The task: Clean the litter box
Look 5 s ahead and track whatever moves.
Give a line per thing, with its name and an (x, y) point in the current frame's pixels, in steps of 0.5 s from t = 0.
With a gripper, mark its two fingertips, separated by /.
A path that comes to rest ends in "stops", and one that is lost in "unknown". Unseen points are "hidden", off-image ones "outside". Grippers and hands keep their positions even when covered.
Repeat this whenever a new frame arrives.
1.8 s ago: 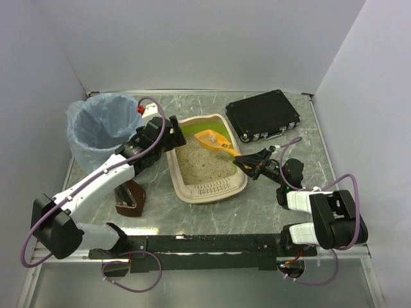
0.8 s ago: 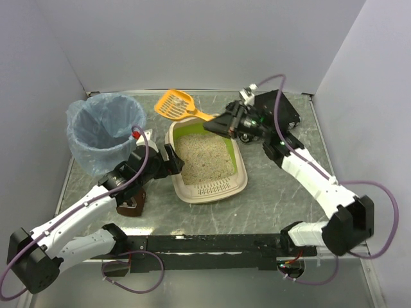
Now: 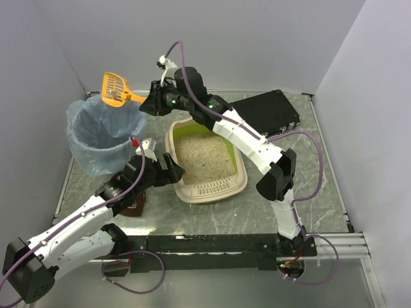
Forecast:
orange litter scoop: (123, 93) (104, 109) (103, 99) (188, 106) (230, 122) (217, 152) (213, 156) (204, 148) (198, 145) (202, 145) (209, 145)
robot's left gripper: (165, 173)/(184, 171) (164, 173)/(183, 170) (163, 174)/(181, 169) (168, 155)/(188, 148) (170, 151)/(175, 151) (172, 145)/(174, 145) (178, 137)/(181, 137) (180, 140)/(182, 140) (175, 140)/(177, 140) (170, 149)/(172, 149) (165, 152)/(167, 152)
robot's right gripper: (139, 109)/(142, 108) (130, 122)/(132, 118) (134, 116)/(135, 112) (226, 102)/(230, 102) (242, 143)/(245, 143) (231, 162)/(233, 162) (227, 165)/(230, 166) (209, 150)/(210, 153) (204, 146)/(205, 148) (209, 152)/(209, 154) (218, 154)/(219, 156)

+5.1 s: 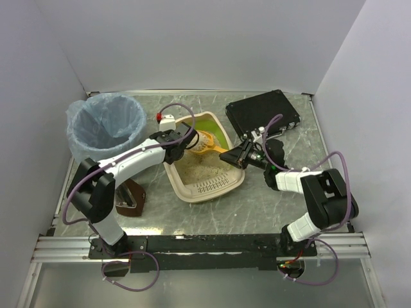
orange litter scoop: (210, 145) (210, 141) (211, 142) (210, 137) (207, 132) (206, 132) (206, 134) (214, 148) (219, 149) (224, 150) (225, 151)
beige and green litter box: (202, 158) (202, 158) (202, 158) (202, 158) (202, 158) (202, 158) (202, 158) (201, 159) (200, 159) (200, 160) (208, 165)
robot's left gripper: (164, 152)/(166, 152) (164, 153)/(166, 152) (161, 150)/(175, 146) (160, 146)/(181, 138) (152, 145)/(174, 136) (150, 149)/(171, 140) (150, 149)/(172, 140) (164, 130)/(186, 129) (183, 109)/(200, 121) (186, 119)/(199, 130) (178, 137)/(181, 139)
robot's right gripper: (220, 155)/(220, 156) (225, 154)/(226, 155) (227, 156)/(227, 157) (229, 150)/(229, 151) (229, 145)/(229, 146) (223, 149)/(223, 150) (224, 151)/(225, 151) (227, 163)/(229, 162) (233, 165)/(236, 164) stops

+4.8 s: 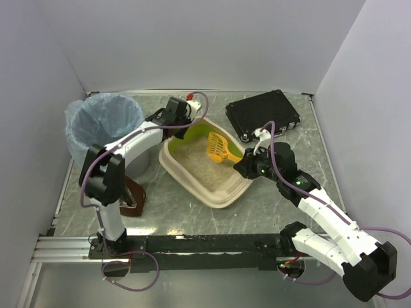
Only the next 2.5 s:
orange litter scoop: (224, 151) (227, 149) (229, 155) (229, 159) (223, 165) (217, 172)
beige and green litter box: (205, 162) (212, 170) (209, 172) (209, 170) (209, 167) (210, 166)
robot's left gripper: (180, 131)/(183, 133) (173, 154)/(176, 155) (168, 158)/(171, 158) (167, 153)/(170, 154) (169, 150)/(173, 151) (161, 140)/(184, 142)
robot's right gripper: (234, 166)/(237, 165) (236, 163)/(240, 162) (240, 167)/(243, 166) (242, 173)/(245, 172) (226, 174)/(229, 173) (234, 162)/(252, 160)

